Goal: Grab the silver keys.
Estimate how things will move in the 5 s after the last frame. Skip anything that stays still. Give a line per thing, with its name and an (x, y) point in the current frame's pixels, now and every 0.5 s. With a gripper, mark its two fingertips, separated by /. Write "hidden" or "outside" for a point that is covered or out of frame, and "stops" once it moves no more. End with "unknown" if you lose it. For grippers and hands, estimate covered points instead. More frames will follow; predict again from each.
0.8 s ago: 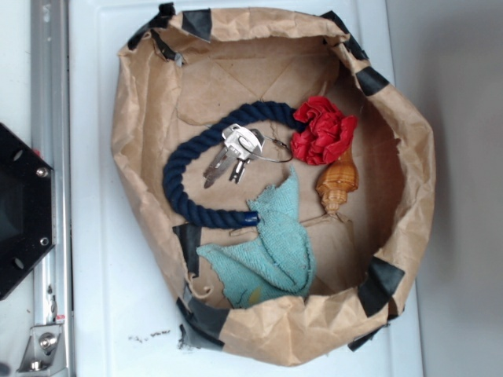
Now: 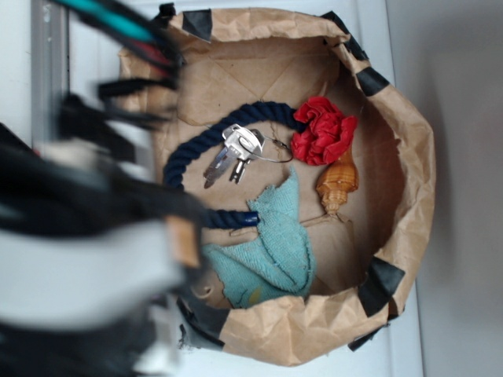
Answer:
dark blue rope: (215, 163) hidden (215, 163) (215, 163) (215, 163) (215, 163) (207, 159) (202, 154) stops
black robot gripper: (106, 177)/(118, 310) (231, 147)/(223, 264) (278, 91)/(267, 181) (276, 104)/(264, 192) (274, 118)/(262, 204) (269, 123)/(263, 205) (247, 125)/(235, 195) (233, 134)/(222, 176) (231, 141)/(224, 161) (245, 139)/(239, 157) (263, 136)/(259, 153)

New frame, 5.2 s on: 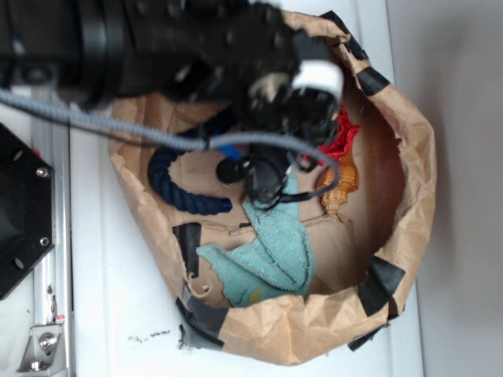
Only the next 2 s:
black robot gripper: (270, 135)/(266, 152) (299, 128)/(297, 146) (313, 122)/(311, 140) (301, 128)/(298, 146) (303, 130)/(299, 148)

